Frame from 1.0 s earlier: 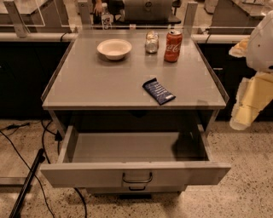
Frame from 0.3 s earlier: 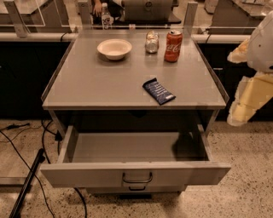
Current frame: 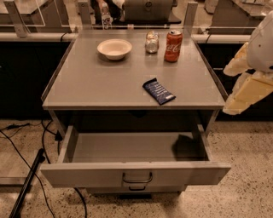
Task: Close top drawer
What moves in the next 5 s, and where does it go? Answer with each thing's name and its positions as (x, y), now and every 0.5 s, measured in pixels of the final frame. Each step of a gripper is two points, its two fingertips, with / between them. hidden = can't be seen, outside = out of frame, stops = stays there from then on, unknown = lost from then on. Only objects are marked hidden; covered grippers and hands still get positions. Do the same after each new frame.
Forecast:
robot gripper with yellow fingers: (225, 72)/(226, 112) (225, 89)/(226, 103) (226, 107)/(226, 113) (220, 125)/(220, 130) (215, 142)/(215, 148) (211, 157)/(211, 163) (212, 168)/(211, 173) (208, 172)/(208, 177) (202, 180)/(202, 185) (195, 182)/(195, 187) (187, 179)/(186, 184)

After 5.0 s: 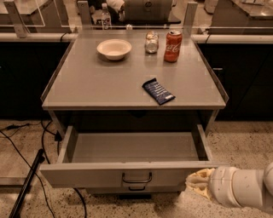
gray drawer with metal handle: (136, 156) (136, 156) (136, 155) (136, 152) (136, 149) (135, 145) (135, 142) (135, 139) (135, 136) stops
robot gripper with yellow fingers: (187, 179)/(186, 184) (183, 174)/(183, 179) (183, 175)/(183, 179) (180, 171)/(179, 175) (176, 167)/(175, 171) (173, 160)/(172, 164) (169, 153)/(169, 157) (166, 147)/(166, 151) (164, 143)/(163, 147) (165, 144)/(164, 148) (173, 151)/(172, 156)

